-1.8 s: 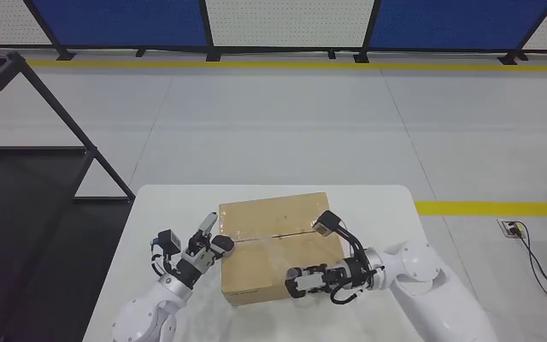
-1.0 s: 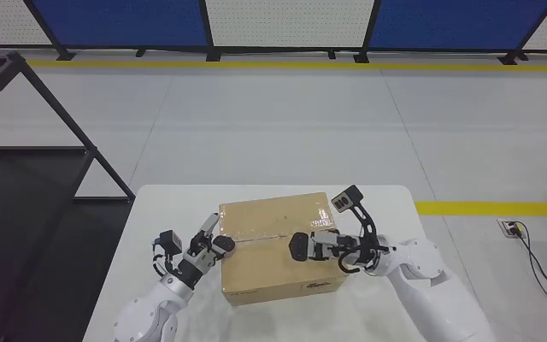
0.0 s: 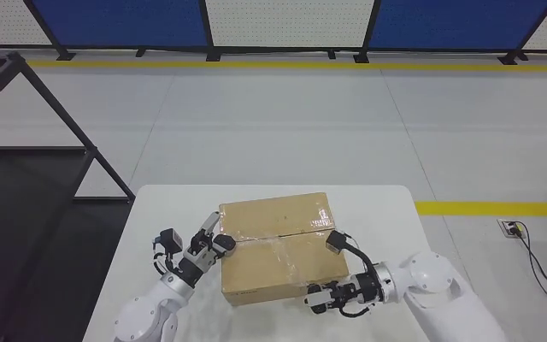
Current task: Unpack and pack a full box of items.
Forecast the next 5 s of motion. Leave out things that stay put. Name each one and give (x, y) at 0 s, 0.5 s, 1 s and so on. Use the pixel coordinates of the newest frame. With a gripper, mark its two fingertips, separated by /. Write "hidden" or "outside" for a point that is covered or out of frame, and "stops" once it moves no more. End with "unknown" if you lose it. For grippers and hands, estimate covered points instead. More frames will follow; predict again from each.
clear packing tape strip: (273, 247) (272, 244) (270, 240) (268, 237) (273, 233) (276, 229) stops
robot's right gripper: (307, 300)/(309, 301) (290, 297)/(297, 299) (295, 275)/(291, 280) (298, 238)/(291, 249) (311, 220)/(303, 233) (324, 206)/(328, 223) (327, 202)/(333, 228) (319, 197)/(325, 226) (314, 197)/(321, 222) (318, 211)/(318, 212) (321, 216)/(321, 216)

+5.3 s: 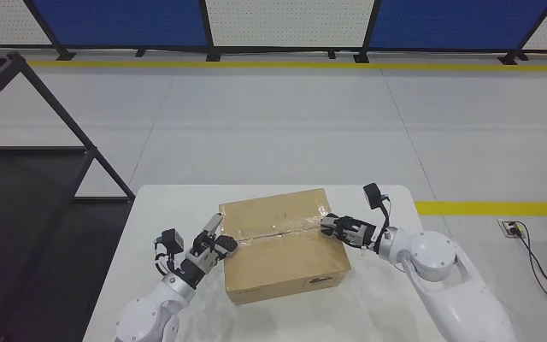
robot's left gripper: (231, 242)/(218, 213) (234, 235)/(222, 208) (240, 236)/(232, 207) (242, 237)/(234, 209) (241, 237)/(231, 209) (242, 237)/(232, 209) (242, 237)/(232, 209) (241, 237)/(230, 209) (240, 237)/(229, 209) (213, 232)/(189, 208) (174, 244)/(131, 229)
robot's right gripper: (320, 219)/(320, 219) (319, 220)/(319, 220) (317, 219)/(320, 222) (328, 196)/(338, 216) (308, 207)/(319, 224) (260, 212)/(281, 227) (256, 206)/(276, 226) (286, 199)/(299, 221) (320, 194)/(326, 218) (311, 199)/(316, 220) (272, 205)/(285, 225)

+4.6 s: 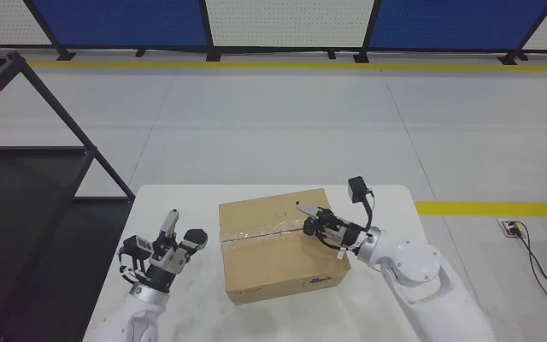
robot's left gripper: (201, 233)/(172, 211) (174, 244)/(131, 229) (153, 241)/(96, 230) stops
robot's right gripper: (298, 201)/(306, 222) (272, 205)/(285, 225) (227, 213)/(246, 233) (197, 219)/(222, 239) (220, 210)/(237, 233) (262, 203)/(271, 227) (306, 195)/(308, 223) (331, 194)/(323, 221) (312, 189)/(310, 219) (356, 192)/(342, 218) (390, 189)/(367, 211)

